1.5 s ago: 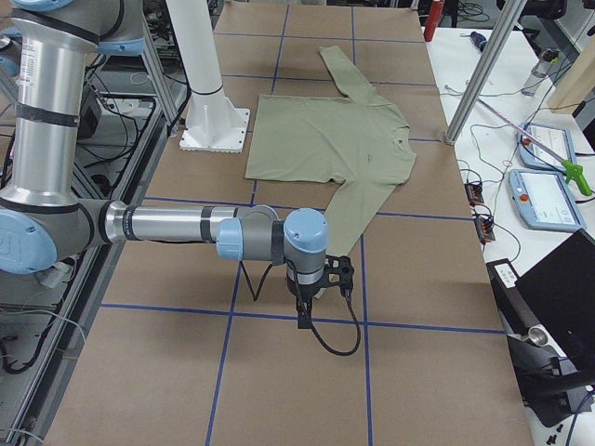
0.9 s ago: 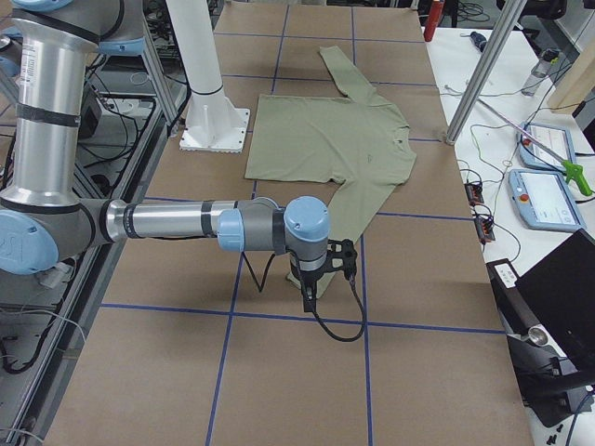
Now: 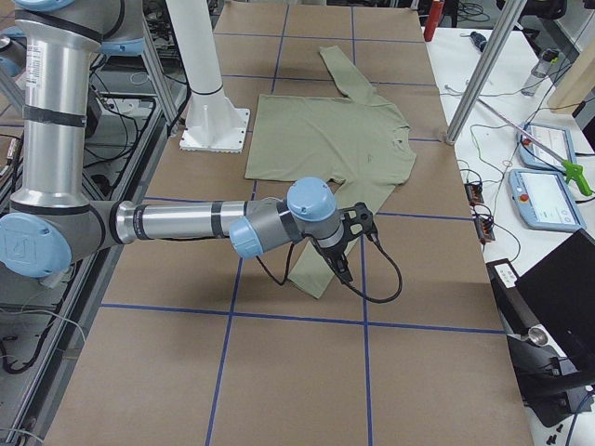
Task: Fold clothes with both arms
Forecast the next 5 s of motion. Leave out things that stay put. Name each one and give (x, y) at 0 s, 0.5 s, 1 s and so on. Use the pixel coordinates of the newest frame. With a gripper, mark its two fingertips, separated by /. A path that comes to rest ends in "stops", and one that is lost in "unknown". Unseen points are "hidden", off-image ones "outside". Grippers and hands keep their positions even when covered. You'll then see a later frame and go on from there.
robot's right gripper: (334, 246)/(346, 276) (340, 246)/(344, 274) (328, 262)/(329, 285) (319, 275)/(319, 296) (319, 277)/(319, 297) (319, 279)/(319, 299) (318, 283)/(318, 300) (319, 287)/(319, 295) (322, 281)/(322, 282) (330, 245)/(330, 246) (356, 181)/(356, 181)

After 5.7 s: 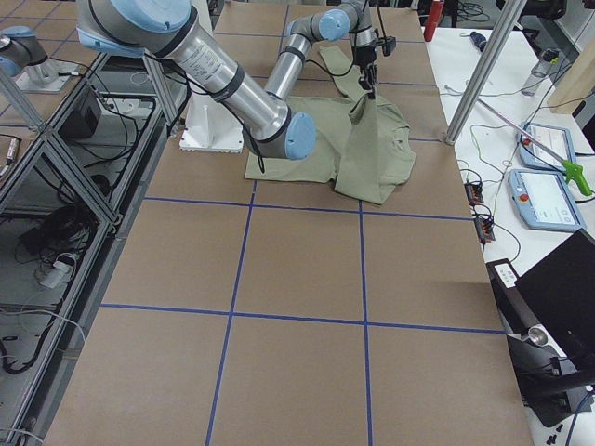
robot's left gripper: outside outside outside outside outside outside/(348, 4) (345, 21)/(341, 26) (336, 43)/(334, 46) (336, 47)/(334, 50) stops
robot's right gripper: (372, 99)/(372, 100) (362, 91)/(362, 91) (360, 82)/(359, 82) (363, 69)/(361, 74) (376, 56)/(372, 69) (381, 85)/(383, 100) (373, 123)/(380, 141) (367, 129)/(374, 148) stops

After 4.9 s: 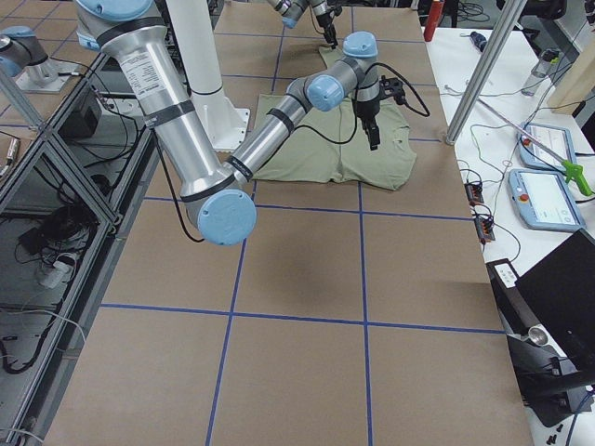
robot's left gripper: (336, 48)/(334, 51) (336, 49)/(335, 51) (336, 50)/(336, 50) (342, 45)/(342, 45) (355, 38)/(354, 38) (370, 50)/(370, 50) (381, 90)/(381, 90) (371, 121)/(371, 122) (362, 141)/(363, 142) (362, 147)/(364, 149) (353, 133)/(359, 142)

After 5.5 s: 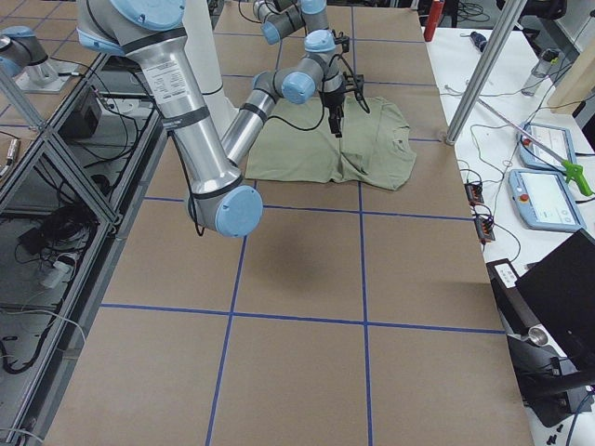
robot's left gripper: (334, 88)/(332, 97) (314, 70)/(313, 76) (287, 80)/(288, 83) (270, 90)/(272, 93) (262, 94)/(264, 97) (261, 96)/(263, 99) (261, 97)/(262, 100) (261, 99)/(262, 100) (262, 96)/(262, 97) (261, 91)/(261, 91) (261, 90)/(261, 90)
robot's right gripper: (342, 119)/(341, 138) (297, 111)/(292, 130) (273, 128)/(266, 147) (269, 133)/(262, 153) (270, 134)/(262, 153) (270, 135)/(262, 154) (270, 135)/(263, 154) (270, 136)/(262, 155) (270, 137)/(262, 156) (265, 150)/(255, 166) (258, 163)/(249, 176)

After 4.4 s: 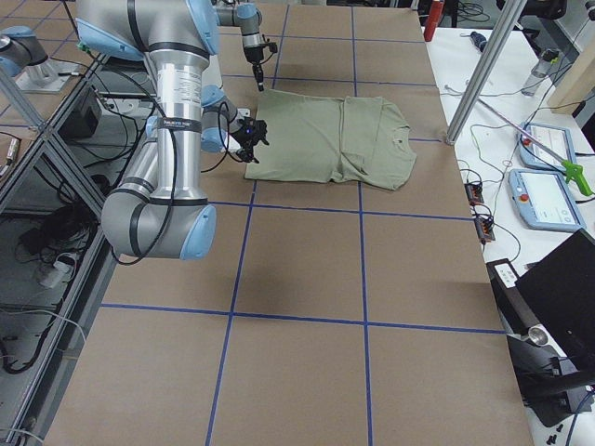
olive green long-sleeve shirt: (330, 139) (330, 139) (329, 139) (329, 138) (329, 138) (330, 138) (330, 137) (331, 135) (332, 134) (339, 135) (344, 136)
robot's left gripper: (262, 93)/(262, 93) (261, 90)/(261, 90) (261, 90)/(261, 90) (261, 90)/(261, 90) (261, 90)/(261, 90) (261, 90)/(261, 90) (259, 83)/(259, 83) (251, 48)/(251, 48) (277, 58)/(277, 58) (314, 66)/(314, 66) (350, 66)/(350, 66)
robot's right gripper: (268, 146)/(258, 163) (259, 160)/(250, 173) (257, 167)/(247, 180) (255, 169)/(247, 181) (254, 169)/(246, 180) (252, 172)/(252, 173) (255, 159)/(255, 160) (253, 128)/(252, 128) (282, 116)/(282, 116) (322, 131)/(322, 131) (352, 140)/(352, 141)

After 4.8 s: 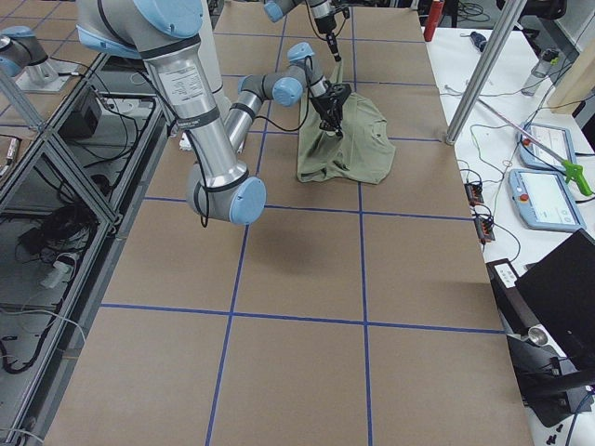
robot's left gripper: (337, 62)/(337, 63) (362, 77)/(362, 77) (367, 88)/(367, 88) (367, 90)/(367, 90) (367, 90)/(367, 90) (367, 87)/(367, 91) (351, 74)/(350, 83) (319, 87)/(318, 94) (310, 96)/(309, 101) (309, 100)/(309, 100) (316, 94)/(316, 94)
robot's right gripper: (340, 136)/(340, 136) (365, 152)/(365, 153) (370, 162)/(369, 162) (375, 163)/(375, 164) (381, 171)/(381, 172) (384, 168)/(382, 172) (378, 152)/(374, 167) (376, 149)/(372, 166) stops

